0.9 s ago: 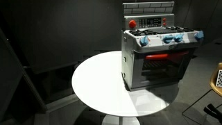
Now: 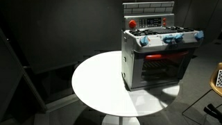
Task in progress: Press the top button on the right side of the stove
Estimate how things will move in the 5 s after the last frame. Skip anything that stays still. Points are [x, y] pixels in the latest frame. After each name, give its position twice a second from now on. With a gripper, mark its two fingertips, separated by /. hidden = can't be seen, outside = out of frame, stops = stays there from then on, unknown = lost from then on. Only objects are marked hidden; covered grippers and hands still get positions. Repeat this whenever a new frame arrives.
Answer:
black robot gripper: outside [200, 21]/[213, 20] [193, 20]/[207, 19] [184, 19]/[198, 17] [176, 18]/[190, 15] [170, 20]/[183, 17] [166, 20]/[179, 16] [164, 19]/[178, 15] [164, 19]/[178, 15] [164, 19]/[178, 15] [166, 17]/[179, 16]

